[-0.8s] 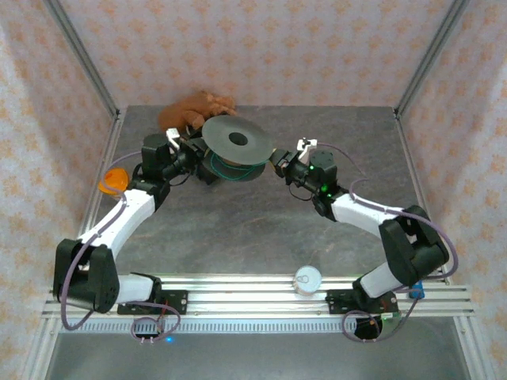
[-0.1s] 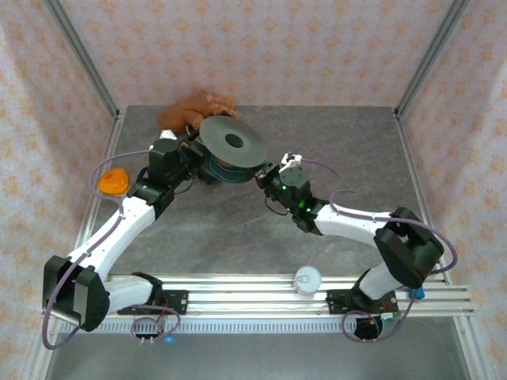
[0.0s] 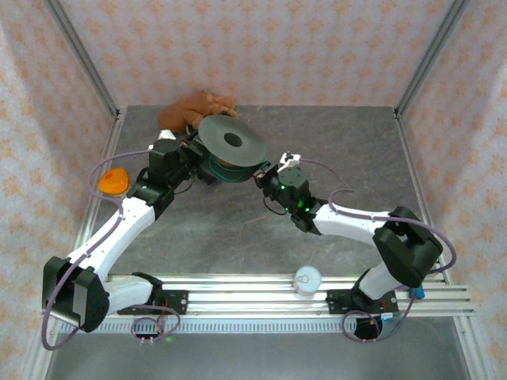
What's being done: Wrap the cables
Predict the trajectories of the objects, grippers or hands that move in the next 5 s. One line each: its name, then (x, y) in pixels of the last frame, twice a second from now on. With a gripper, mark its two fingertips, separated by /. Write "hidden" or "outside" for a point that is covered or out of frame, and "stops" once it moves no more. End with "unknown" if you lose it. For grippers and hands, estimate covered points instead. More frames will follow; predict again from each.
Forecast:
dark grey spool with green cable: (232, 148) (223, 145) (227, 148) (248, 160) (269, 172) (272, 174) (274, 179) (275, 185) stops
robot's left gripper: (201, 145)/(201, 144) (193, 143)/(194, 142) (193, 141)/(194, 140) (216, 142)/(217, 142) (269, 154)/(270, 155) (286, 161)/(286, 161) (287, 158)/(296, 171) (274, 157)/(299, 173) (220, 169)/(251, 180) (155, 183)/(188, 180) (143, 193)/(173, 190)
robot's right gripper: (250, 163)/(250, 163) (237, 177)/(238, 179) (246, 189)/(258, 194) (297, 181)/(318, 190) (322, 185)/(344, 200) (335, 190)/(357, 206) (338, 191)/(361, 208) (327, 190)/(351, 203) (313, 190)/(337, 198) (331, 188)/(359, 196) (363, 186)/(389, 201)

